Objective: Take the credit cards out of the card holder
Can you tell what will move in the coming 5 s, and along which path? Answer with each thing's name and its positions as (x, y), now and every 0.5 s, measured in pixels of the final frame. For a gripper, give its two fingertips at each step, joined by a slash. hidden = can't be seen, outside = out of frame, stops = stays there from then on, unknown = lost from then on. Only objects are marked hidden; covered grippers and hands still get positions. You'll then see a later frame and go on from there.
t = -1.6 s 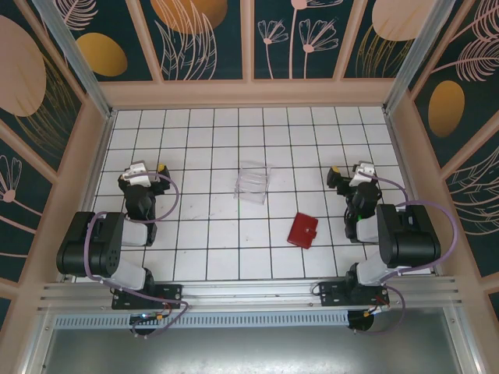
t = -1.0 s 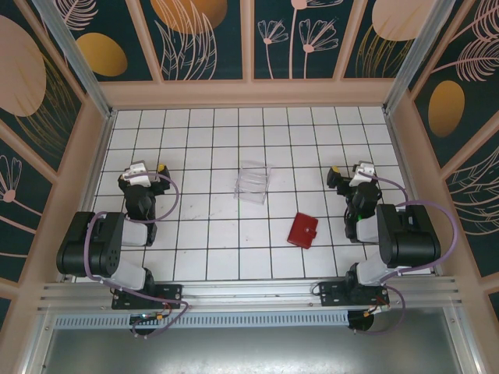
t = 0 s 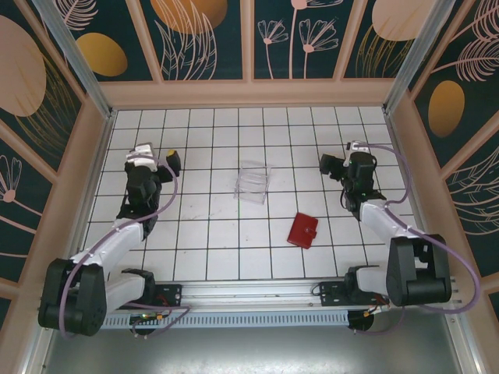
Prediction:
red card holder: (302, 231) (298, 231) (293, 231) (280, 230) (255, 229) (235, 228) stops
robot's left gripper: (141, 156)/(169, 151) (160, 157)/(186, 153) (161, 162)/(187, 159) (167, 167)/(191, 163) (173, 179)/(195, 175) (198, 197)/(213, 193) (221, 217)/(231, 214) (222, 221)/(231, 219) (224, 218)/(233, 217) (227, 219)/(231, 218) (228, 219)/(230, 219)
robot's right gripper: (328, 157)/(351, 162) (300, 203)/(319, 210) (294, 227)/(315, 235) (271, 226)/(288, 229) (234, 225)/(250, 227) (240, 219)/(257, 214) (245, 225)/(256, 216) (244, 232)/(251, 218) (244, 231)/(248, 218) (242, 235)/(245, 223) (238, 232)/(240, 224)

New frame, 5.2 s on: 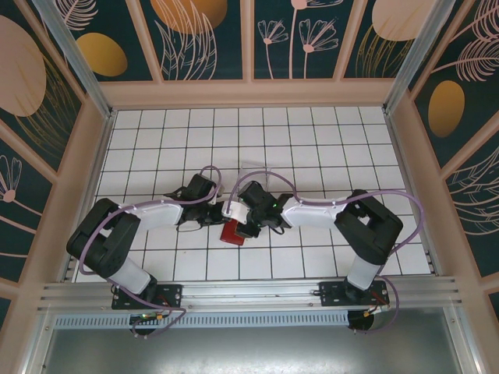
red card holder: (235, 228) (233, 228) (232, 228) (234, 230) (230, 225) (223, 219) (219, 220) (216, 221) (216, 221) (219, 221) (223, 221)
robot's left gripper: (228, 219)/(230, 219) (226, 219)/(227, 219) (226, 219)/(226, 219) (228, 221)/(228, 221) (226, 221)/(228, 221) (216, 212)/(219, 211) (209, 221)/(214, 220) (199, 209)/(204, 208) (195, 208)/(200, 207) (195, 209)/(201, 208) (202, 216)/(216, 214)
robot's right gripper: (237, 231)/(239, 224) (236, 228)/(236, 225) (236, 227)/(236, 226) (239, 227)/(240, 227) (240, 224)/(245, 215) (233, 205)/(245, 201) (229, 219)/(244, 217) (214, 212)/(232, 211) (219, 215)/(231, 214) (234, 217)/(235, 217) (240, 220)/(240, 220)

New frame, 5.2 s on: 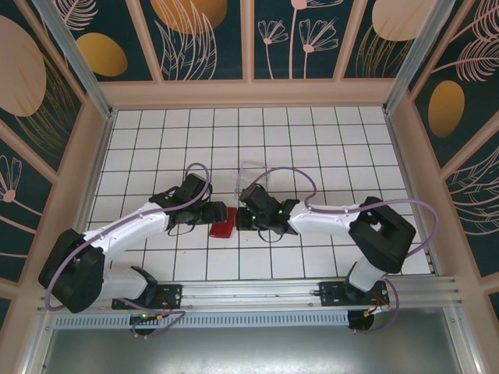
red card holder: (224, 222) (225, 221) (226, 219) (228, 218) (231, 217) (233, 216) (233, 216) (231, 216) (229, 216) (224, 220) (220, 224)
robot's left gripper: (204, 216)/(223, 214) (211, 217)/(230, 216) (211, 217)/(231, 216) (216, 215)/(233, 215) (217, 215)/(233, 216) (217, 210)/(231, 211) (218, 211)/(234, 212) (219, 208)/(235, 209) (214, 208)/(230, 208) (194, 206)/(209, 203) (203, 214)/(213, 212)
robot's right gripper: (239, 220)/(239, 220) (237, 217)/(238, 217) (239, 216)/(239, 216) (240, 213)/(240, 213) (240, 211)/(241, 211) (245, 213)/(246, 214) (250, 216)/(251, 216) (247, 209)/(248, 209) (239, 204)/(239, 204) (225, 213)/(225, 213) (244, 219)/(244, 218)

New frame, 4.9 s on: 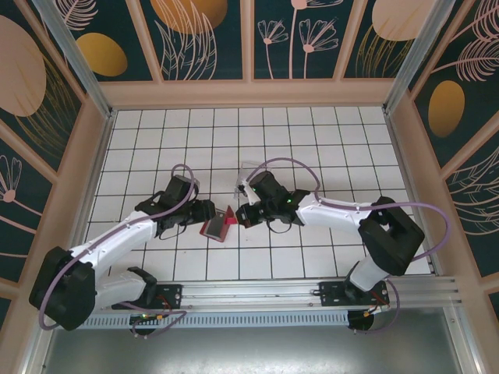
red card holder: (219, 224) (226, 224) (232, 224) (238, 224) (238, 225) (238, 227) (237, 231) (240, 232) stops
black credit card: (218, 224) (222, 224) (227, 224) (231, 224) (231, 224) (232, 225) (232, 229) (234, 231) stops
robot's left gripper: (201, 213)/(212, 211) (211, 217)/(219, 215) (217, 219)/(225, 217) (220, 217)/(227, 216) (218, 213)/(226, 212) (221, 206)/(229, 205) (222, 214)/(231, 213) (217, 214)/(226, 213) (220, 229)/(229, 228) (222, 232)/(228, 231) (223, 232)/(227, 231)
robot's right gripper: (238, 218)/(238, 218) (259, 217)/(259, 217) (268, 222)/(270, 222) (264, 204)/(269, 205) (243, 207)/(248, 207) (250, 223)/(253, 224) (251, 226)/(253, 226) (250, 224)/(253, 225) (242, 223)/(246, 224) (243, 227)/(246, 227) (242, 231)/(245, 231)

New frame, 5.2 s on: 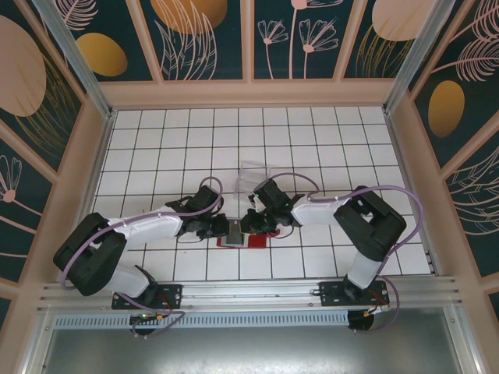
black credit card: (235, 232) (235, 232) (237, 232) (239, 232) (241, 233) (241, 233) (241, 232) (246, 220) (253, 200) (260, 180) (255, 180)
robot's right gripper: (242, 231)/(244, 231) (243, 231)/(243, 231) (245, 230)/(245, 230) (248, 230)/(248, 231) (246, 232)/(250, 233) (244, 231)/(247, 232) (246, 231)/(247, 231) (253, 229)/(253, 229) (264, 219)/(265, 219) (265, 181)/(265, 181) (256, 174)/(257, 174)

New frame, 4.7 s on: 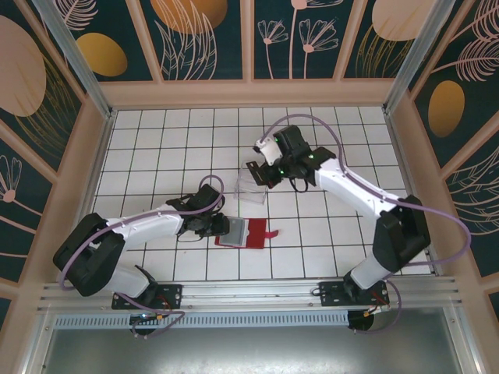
black credit card: (257, 173) (253, 184) (261, 189) (259, 178) (258, 170) (258, 168) (259, 167) (259, 168) (259, 168) stops
robot's right gripper: (261, 173)/(261, 173) (257, 182)/(257, 182) (265, 188)/(265, 188) (261, 171)/(261, 171) (261, 169)/(261, 169) (262, 171)/(262, 169) (262, 166)/(262, 160) (262, 184)/(263, 163) (262, 173)/(264, 151) (262, 163)/(266, 141) (263, 163)/(267, 140)

